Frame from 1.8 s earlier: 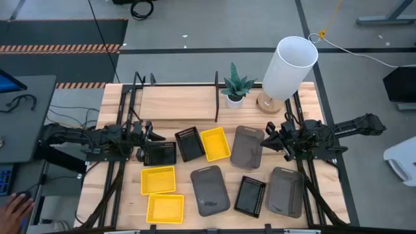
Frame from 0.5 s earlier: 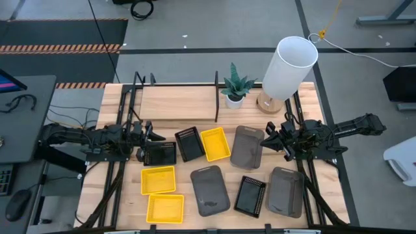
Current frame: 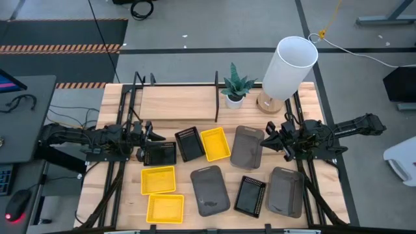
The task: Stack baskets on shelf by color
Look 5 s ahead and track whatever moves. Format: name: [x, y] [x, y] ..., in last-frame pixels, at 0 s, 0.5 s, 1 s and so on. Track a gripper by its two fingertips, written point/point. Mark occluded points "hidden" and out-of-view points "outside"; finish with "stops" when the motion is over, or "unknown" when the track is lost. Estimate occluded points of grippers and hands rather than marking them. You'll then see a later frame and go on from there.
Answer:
translucent gray basket: [285, 192] [285, 192] [285, 192] [285, 192] [285, 192] [285, 192] [285, 192] [285, 192] [284, 190] [278, 178] [271, 166]
robot's right gripper: [260, 144]/[259, 144] [259, 139]/[258, 138] [259, 138]/[259, 138] [256, 155]/[256, 155] [277, 161]/[278, 158] [286, 170]/[287, 161] [288, 172]/[288, 166] [286, 172]/[286, 171] [288, 172]/[288, 172] [288, 167]/[288, 167] [276, 149]/[276, 149]

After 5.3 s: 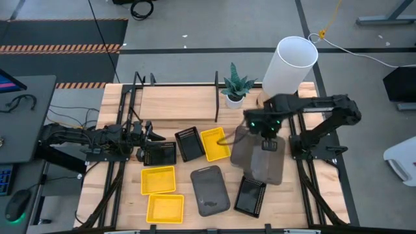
translucent gray basket: [267, 159] [255, 145] [251, 141] [253, 146] [256, 150] stops
translucent gray basket: [247, 148] [247, 148] [247, 148] [250, 149] [254, 151] stops
robot's right gripper: [265, 137]/[265, 137] [252, 120]/[252, 120] [250, 122]/[250, 122] [255, 127]/[255, 127] [258, 134]/[259, 133] [255, 136]/[256, 130] [254, 134]/[255, 126] [233, 156]/[232, 148] [219, 165]/[218, 158] [203, 175]/[201, 168] [201, 174]/[198, 164]

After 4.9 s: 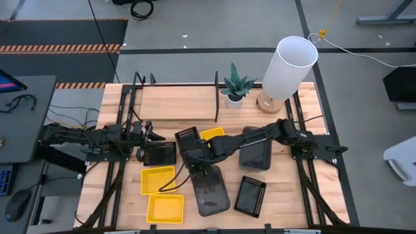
translucent gray basket: [210, 190] [210, 190] [211, 191] [213, 194] [221, 179] [239, 156] [249, 151] [258, 146] stops
robot's right gripper: [201, 172]/[198, 162] [205, 175]/[203, 169] [205, 173]/[205, 172] [207, 173]/[207, 173] [215, 158]/[215, 157] [238, 135]/[238, 134] [254, 119]/[255, 119] [259, 128]/[260, 127] [259, 134]/[259, 128] [253, 145]/[254, 136] [250, 166]/[250, 157]

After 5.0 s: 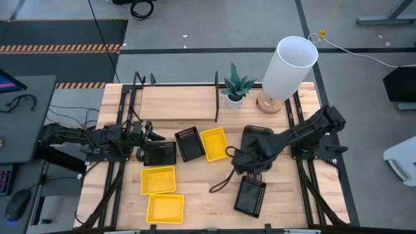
translucent gray basket: [255, 148] [255, 148] [255, 146] [254, 143] [250, 142] [235, 147] [220, 153] [215, 150] [209, 133] [204, 114] [199, 96]
translucent gray basket: [255, 149] [255, 149] [255, 146] [254, 144] [250, 143] [235, 148] [220, 153] [214, 151] [208, 133] [203, 115] [198, 97]
translucent gray basket: [257, 148] [257, 148] [256, 146] [255, 143] [251, 142] [236, 147] [221, 153] [216, 150] [210, 132] [205, 113] [200, 95]
robot's right gripper: [250, 166]/[250, 157] [251, 171]/[252, 161] [253, 171]/[254, 163] [253, 169]/[253, 167] [247, 167]/[247, 166] [230, 174]/[230, 173] [223, 180]/[223, 179] [218, 177]/[218, 176] [211, 160]/[211, 159] [201, 139]/[201, 138] [198, 120]/[198, 119]

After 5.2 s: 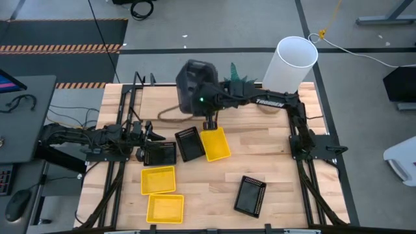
translucent gray basket: [197, 88] [196, 91] [194, 93] [196, 94] [198, 95] [200, 96] [200, 98] [197, 101] [200, 99] [206, 99] [207, 98]
translucent gray basket: [196, 90] [195, 92] [194, 94] [196, 94] [197, 96] [199, 97] [200, 99] [197, 102] [200, 100] [206, 99] [207, 99]
translucent gray basket: [198, 87] [197, 89] [195, 92] [197, 92] [199, 94] [201, 95] [200, 98] [197, 100] [200, 99] [206, 98] [207, 97]
robot's right gripper: [198, 111]/[198, 110] [198, 108]/[198, 107] [198, 114]/[198, 113] [200, 114]/[200, 113] [201, 114]/[201, 114] [205, 116]/[205, 115] [204, 117]/[204, 115] [202, 121]/[201, 114] [201, 117]/[201, 113] [206, 117]/[206, 116] [208, 116]/[208, 110]

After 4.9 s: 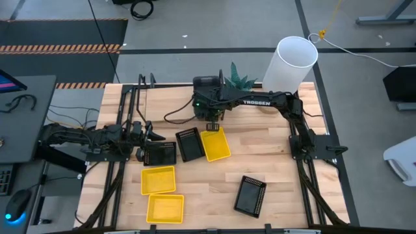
robot's left gripper: [166, 139]/[165, 143] [166, 139]/[165, 143] [166, 139]/[165, 143] [166, 139]/[165, 143] [166, 139]/[165, 143] [166, 139]/[165, 143] [164, 147]/[162, 150] [168, 149]/[167, 153] [164, 174]/[163, 178] [163, 201]/[162, 206] [168, 223]/[168, 229]
robot's right gripper: [208, 117]/[208, 112] [203, 121]/[203, 111] [198, 137]/[199, 127] [199, 156]/[200, 146] [190, 171]/[192, 161] [197, 171]/[198, 161] [208, 174]/[209, 168] [211, 167]/[211, 163] [215, 160]/[215, 156] [219, 167]/[219, 164] [217, 167]/[218, 164]

